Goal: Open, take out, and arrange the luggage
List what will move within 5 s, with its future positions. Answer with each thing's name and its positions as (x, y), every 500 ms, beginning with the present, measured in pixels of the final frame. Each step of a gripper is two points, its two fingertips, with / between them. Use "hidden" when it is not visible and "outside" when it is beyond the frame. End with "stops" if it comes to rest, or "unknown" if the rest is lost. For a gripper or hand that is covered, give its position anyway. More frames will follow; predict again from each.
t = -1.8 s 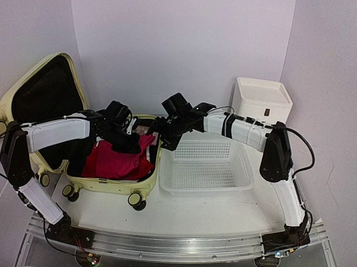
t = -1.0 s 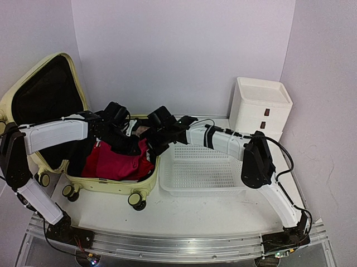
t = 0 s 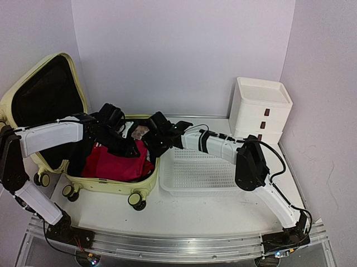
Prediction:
magenta folded T-shirt: (122, 161) (126, 161) (132, 163) (144, 162) (159, 162) (168, 161) (175, 160) (193, 168) (207, 173) stops
robot's left gripper: (135, 155)/(139, 155) (124, 149)/(135, 151) (122, 146)/(132, 149) (122, 147)/(133, 150) (123, 148)/(133, 151) (123, 149)/(134, 151) (123, 149)/(134, 151) (123, 149)/(134, 151) (123, 149)/(134, 150) (126, 150)/(137, 151) (127, 151)/(138, 152)
robot's right gripper: (148, 145)/(148, 146) (147, 144)/(148, 144) (153, 144)/(154, 145) (176, 150)/(176, 151) (185, 153)/(186, 154) (194, 149)/(195, 150) (204, 152)/(205, 152) (220, 155)/(221, 155) (225, 160)/(226, 160) (221, 155)/(236, 149) (197, 163)/(201, 162)

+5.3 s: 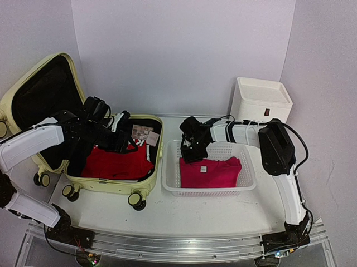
magenta folded T-shirt: (209, 173) (209, 173) (205, 172) (199, 171) (196, 170) (201, 171) (213, 172) stops
white perforated plastic basket: (208, 167) (208, 167) (207, 167) (205, 166) (204, 166) (209, 166) (221, 167) (223, 167) (223, 167) (218, 168) (217, 168)
robot's left gripper: (126, 148)/(137, 149) (126, 148)/(137, 149) (128, 149)/(139, 150) (127, 148)/(138, 148) (128, 149)/(139, 148) (130, 149)/(141, 149) (130, 149)/(141, 149) (170, 165)/(185, 168) (172, 166)/(186, 169) (171, 165)/(181, 167) (170, 165)/(180, 167)
robot's right gripper: (186, 163)/(190, 162) (181, 164)/(188, 163) (202, 167)/(205, 167) (182, 167)/(184, 167) (190, 164)/(201, 161) (212, 174)/(217, 172) (230, 176)/(235, 175) (227, 173)/(233, 171) (224, 168)/(239, 164) (229, 180)/(244, 175) (237, 180)/(251, 174)

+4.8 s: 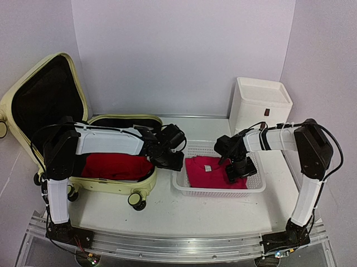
robot's left gripper: (170, 165)/(180, 166) (170, 166)/(183, 169) (156, 131)/(175, 133) (126, 139)/(144, 140) (133, 145)/(150, 149) (132, 146)/(146, 149) (131, 147)/(144, 150) (132, 148)/(139, 149) (134, 148)/(135, 148) (132, 145)/(133, 145) (129, 143)/(130, 143)
robot's right gripper: (236, 181)/(250, 175) (231, 169)/(246, 165) (205, 169)/(222, 168) (206, 168)/(224, 166) (214, 170)/(232, 167) (214, 171)/(233, 167) (212, 168)/(231, 165) (196, 158)/(216, 159) (166, 144)/(183, 150) (143, 137)/(156, 143) (128, 143)/(142, 147)

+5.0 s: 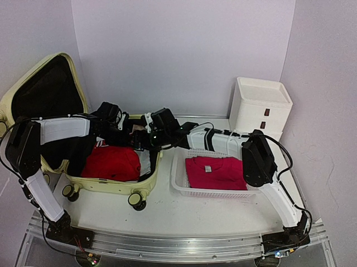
red T-shirt with white lettering: (112, 161) (112, 160) (113, 159) (114, 157) (134, 156) (160, 155) (178, 157) (191, 161) (204, 166) (207, 168) (211, 170)
robot's left gripper: (129, 143)/(130, 143) (128, 141)/(129, 141) (128, 139)/(129, 139) (120, 139)/(132, 139) (103, 115)/(119, 114) (106, 125)/(121, 124) (111, 129)/(126, 127) stops
robot's right gripper: (127, 145)/(141, 148) (124, 161)/(138, 160) (122, 159)/(131, 159) (125, 156)/(126, 156) (130, 149)/(131, 150) (170, 153)/(172, 153) (197, 152)/(199, 153) (208, 158)/(209, 159) (214, 161)/(216, 161) (221, 169)/(222, 169) (229, 168)/(239, 168)

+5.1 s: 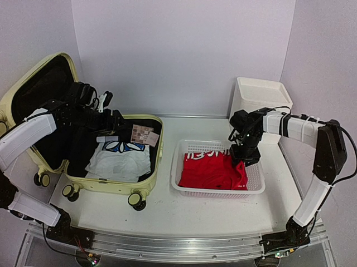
robot's left gripper: (113, 128)/(127, 125) (113, 128)/(127, 125) (127, 149)/(142, 147) (131, 149)/(148, 152) (129, 158)/(146, 162) (129, 159)/(138, 162) (129, 158)/(134, 159) (126, 157)/(130, 157) (127, 153)/(130, 153) stops
robot's right gripper: (232, 166)/(246, 165) (242, 167)/(255, 165) (231, 168)/(247, 168) (235, 164)/(252, 164) (233, 159)/(250, 159) (226, 156)/(242, 157) (197, 154)/(214, 155) (164, 144)/(179, 151) (136, 140)/(149, 149) (131, 142)/(141, 151) (130, 145)/(131, 146)

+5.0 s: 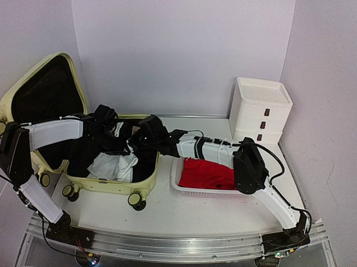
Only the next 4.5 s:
white T-shirt with blue print: (114, 163) (119, 164) (136, 161) (156, 157) (175, 153) (188, 157) (215, 169) stops
robot's left gripper: (127, 154)/(130, 154) (123, 148)/(134, 147) (116, 141)/(129, 142) (118, 139)/(130, 140) (121, 140)/(133, 140) (123, 142)/(135, 141) (123, 141)/(135, 139) (127, 144)/(139, 143) (133, 145)/(146, 144) (134, 144)/(146, 144)
robot's right gripper: (130, 145)/(131, 146) (135, 147)/(137, 148) (152, 140)/(153, 142) (191, 136)/(192, 138) (200, 137)/(201, 139) (216, 137)/(218, 139) (237, 157)/(238, 158) (241, 155)/(256, 155) (236, 178)/(242, 178) (237, 169)/(243, 168)

